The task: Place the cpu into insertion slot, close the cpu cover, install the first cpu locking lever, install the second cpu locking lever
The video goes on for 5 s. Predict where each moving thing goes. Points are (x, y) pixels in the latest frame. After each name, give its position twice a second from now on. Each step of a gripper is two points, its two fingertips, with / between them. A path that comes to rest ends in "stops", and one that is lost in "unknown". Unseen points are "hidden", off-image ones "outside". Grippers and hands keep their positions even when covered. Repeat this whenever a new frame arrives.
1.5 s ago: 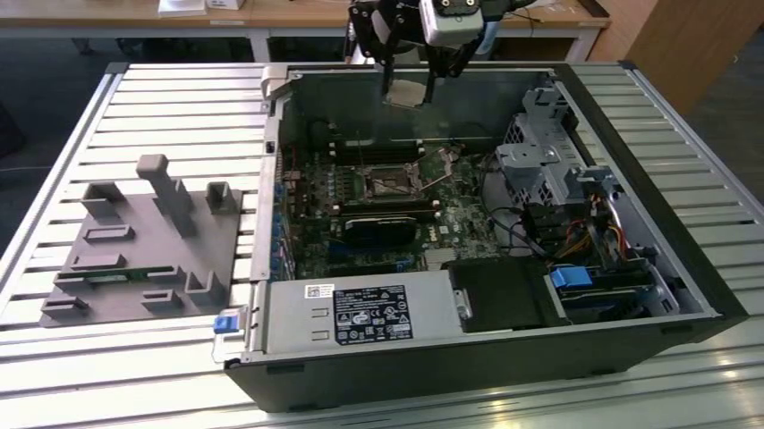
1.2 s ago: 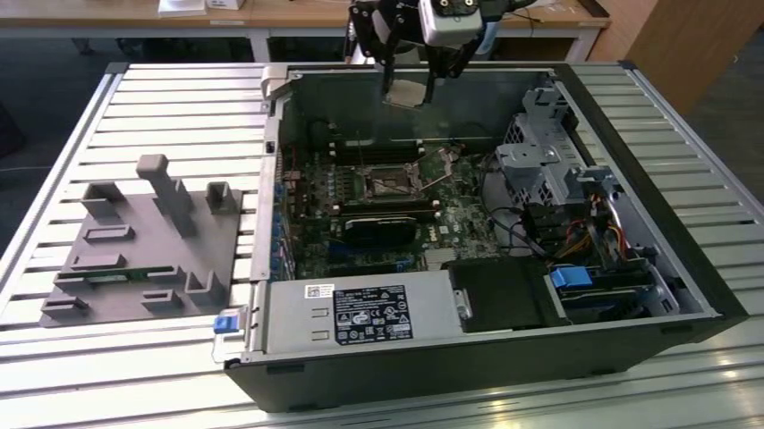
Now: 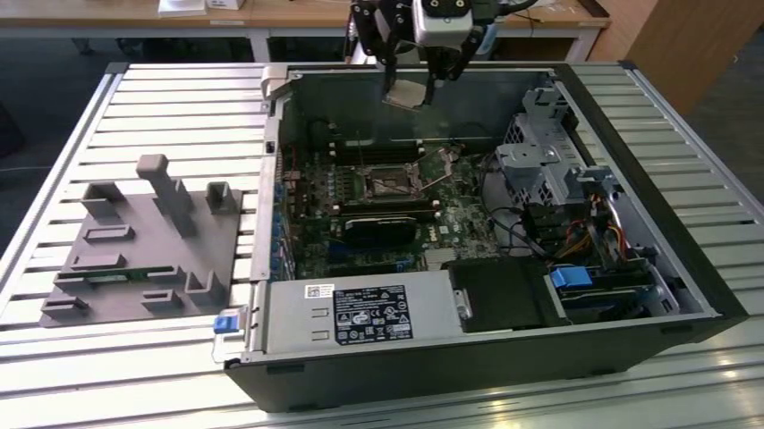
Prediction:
square silver CPU: (406, 95) (406, 97) (406, 98) (406, 100) (406, 103) (406, 105) (406, 107) (406, 110) (406, 114) stops
gripper: (429, 129)/(394, 120) (429, 131)/(395, 120) (429, 134)/(397, 122) (429, 138)/(397, 125) (429, 140)/(398, 127) (429, 142)/(399, 128) (429, 145)/(401, 128) (429, 148)/(402, 130) (428, 153)/(404, 133) stops

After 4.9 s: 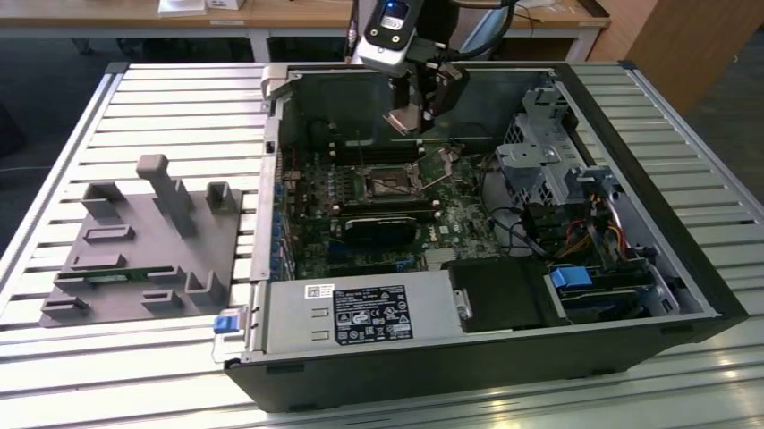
square silver CPU: (406, 118) (406, 119) (406, 121) (406, 124) (406, 126) (405, 129) (405, 132) (404, 134) (404, 136) stops
gripper: (427, 158)/(405, 137) (427, 158)/(405, 138) (427, 160)/(406, 139) (426, 163)/(408, 141) (426, 165)/(407, 143) (425, 168)/(408, 146) (424, 172)/(410, 148) (423, 176)/(412, 151) (422, 178)/(412, 153) stops

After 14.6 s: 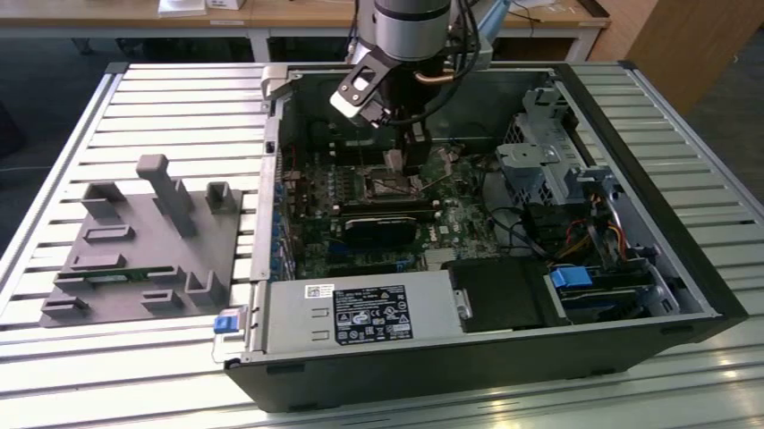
square silver CPU: (400, 161) (399, 162) (398, 164) (397, 166) (396, 167) (395, 169) (394, 171) stops
gripper: (416, 197)/(409, 174) (415, 197)/(408, 174) (414, 199)/(407, 175) (412, 201)/(405, 178) (411, 202)/(405, 179) (410, 203)/(403, 181) (408, 205)/(402, 182) stops

